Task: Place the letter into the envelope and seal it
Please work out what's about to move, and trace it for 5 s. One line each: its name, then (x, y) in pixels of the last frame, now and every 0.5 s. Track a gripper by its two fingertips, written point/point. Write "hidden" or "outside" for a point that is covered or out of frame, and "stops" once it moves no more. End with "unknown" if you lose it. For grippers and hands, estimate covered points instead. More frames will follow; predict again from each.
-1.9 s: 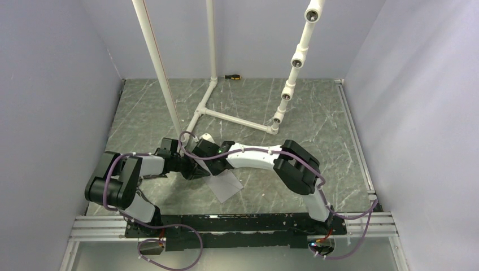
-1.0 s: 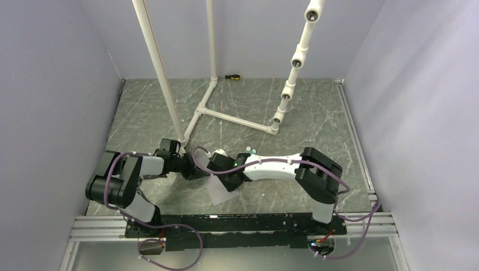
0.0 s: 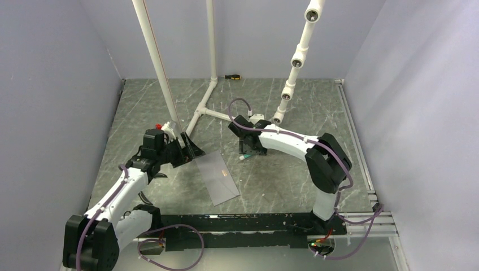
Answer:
green and white glue stick: (246, 156) (246, 156) (249, 158) (240, 151) (227, 141) (215, 139) (211, 137) (210, 132) (207, 123) (207, 120) (207, 126)
robot's left gripper: (190, 159)/(203, 153) (189, 160)/(203, 153) (193, 159)/(204, 153) (199, 157)/(209, 151) (208, 128)/(213, 126) (212, 127)/(214, 128) (213, 125)/(213, 125) (212, 124)/(213, 125) (212, 126)/(214, 128) (212, 124)/(214, 125) (212, 118)/(213, 119)
robot's right gripper: (247, 152)/(261, 153) (245, 153)/(257, 154) (248, 156)/(254, 157) (253, 159)/(256, 159) (227, 141)/(229, 140) (211, 136)/(212, 135) (207, 141)/(212, 135) (209, 141)/(210, 139) (205, 133)/(206, 132) (205, 131)/(206, 130) (204, 135)/(205, 134)

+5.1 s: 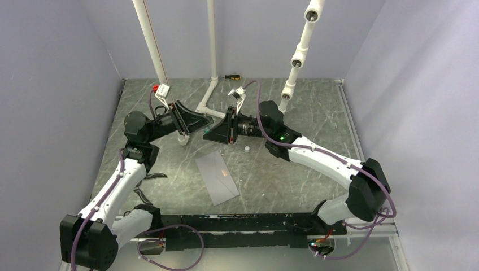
green and white glue stick: (207, 129) (207, 125) (208, 121) (209, 119) (210, 120) (209, 120) (210, 121) (210, 121) (211, 123) (206, 137) (205, 120)
robot's left gripper: (212, 118)/(213, 119) (212, 119)/(213, 120) (214, 120)/(215, 121) (215, 119)/(215, 120) (215, 120)/(216, 120) (215, 117)/(216, 119) (215, 120)/(216, 121) (215, 120)/(216, 122) (216, 122)/(217, 123) (213, 139)/(212, 141) (210, 118)/(211, 120)
robot's right gripper: (204, 136)/(205, 134) (204, 131)/(205, 130) (205, 131)/(206, 130) (206, 129)/(207, 128) (207, 132)/(214, 127) (220, 116)/(230, 115) (211, 106)/(221, 105) (208, 109)/(214, 109) (210, 112)/(212, 111) (210, 130)/(209, 127) (209, 105)/(220, 103)

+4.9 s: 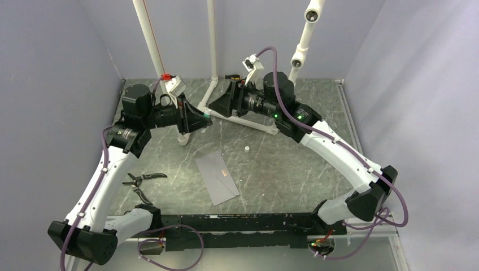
green and white glue stick: (205, 120) (206, 119) (206, 120) (207, 129) (202, 135) (204, 118) (205, 121) (205, 119) (202, 108) (195, 95) (195, 98)
robot's left gripper: (210, 119)/(212, 121) (210, 117)/(212, 119) (211, 117)/(212, 119) (212, 130)/(212, 132) (211, 133)/(210, 137) (209, 117)/(210, 119) (208, 117)/(210, 118) (210, 127)/(210, 130) (198, 98)/(201, 99) stops
robot's right gripper: (209, 106)/(220, 103) (200, 104)/(212, 103) (203, 107)/(206, 107) (202, 121)/(202, 118) (197, 128)/(195, 113) (197, 107)/(205, 105) (201, 108)/(201, 108) (200, 122)/(200, 116) (205, 114)/(216, 106) (193, 114)/(206, 107) (196, 105)/(198, 104)

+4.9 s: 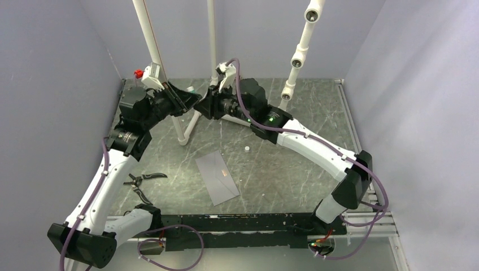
green and white glue stick: (195, 97) (200, 102) (209, 120) (209, 126) (209, 130) (201, 134) (193, 138) (187, 140) (188, 141) (188, 140) (195, 133)
small white glue cap: (247, 148) (247, 148) (247, 148) (247, 148) (247, 148) (247, 148) (247, 148) (247, 148) (247, 148) (247, 148) (231, 127)
robot's left gripper: (197, 96)/(199, 96) (193, 105)/(205, 102) (203, 114)/(209, 113) (209, 121)/(213, 119) (210, 126)/(212, 125) (204, 127)/(206, 127) (186, 134)/(189, 133) (185, 135)/(189, 135) (185, 135)/(189, 135) (186, 135)/(189, 134) (193, 128)/(196, 128)
robot's right gripper: (195, 105)/(200, 103) (204, 109)/(205, 107) (211, 122)/(212, 120) (214, 130)/(215, 127) (212, 131)/(213, 128) (209, 138)/(214, 120) (227, 135)/(241, 130) (244, 147)/(253, 145) (244, 149)/(251, 147) (246, 149)/(249, 148) (233, 131)/(236, 130)

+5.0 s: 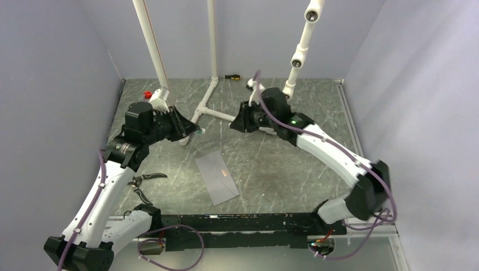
green and white glue stick: (196, 133) (207, 121) (209, 121) (207, 116) (206, 110) (206, 107) (205, 109) (201, 106) (198, 101) (195, 100) (200, 111)
small white glue cap: (230, 125) (222, 118) (219, 120) (218, 114) (217, 108) (216, 106) (214, 108) (209, 105) (206, 99) (201, 95) (207, 107)
robot's left gripper: (195, 127)/(198, 126) (206, 115)/(208, 114) (208, 115)/(209, 115) (208, 114)/(209, 114) (206, 105)/(207, 105) (205, 102)/(206, 102) (205, 104)/(205, 105) (202, 102)/(203, 104) (200, 98)/(201, 100) (200, 100)/(202, 101) (204, 112)/(206, 114)
robot's right gripper: (231, 126)/(235, 125) (223, 118)/(225, 116) (222, 120)/(222, 118) (221, 119)/(222, 117) (219, 110)/(219, 108) (217, 107)/(217, 105) (214, 110)/(213, 108) (208, 107)/(207, 106) (204, 102)/(203, 100) (199, 94)/(198, 93) (201, 108)/(201, 106)

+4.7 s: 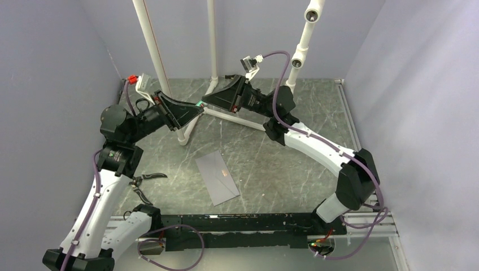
green and white glue stick: (198, 106) (203, 116) (206, 123) (206, 123) (205, 119) (204, 112) (204, 114) (196, 133) hidden (196, 145) (196, 144)
small white glue cap: (204, 101) (210, 113) (213, 120) (214, 121) (212, 116) (210, 109) (210, 110) (202, 129) hidden (194, 150) (193, 150)
robot's left gripper: (202, 106)/(203, 107) (206, 117)/(208, 119) (209, 124)/(210, 126) (210, 124)/(210, 127) (209, 120)/(210, 123) (209, 114)/(210, 116) (210, 113)/(211, 116) (200, 132)/(203, 134) (197, 150)/(200, 151) (198, 144)/(202, 145) (193, 141)/(206, 146)
robot's right gripper: (201, 99)/(201, 99) (207, 110)/(207, 110) (215, 121)/(216, 120) (215, 121)/(216, 121) (212, 118)/(213, 118) (209, 112)/(210, 112) (208, 114)/(212, 114) (231, 110)/(244, 112) (235, 119)/(252, 120) stops

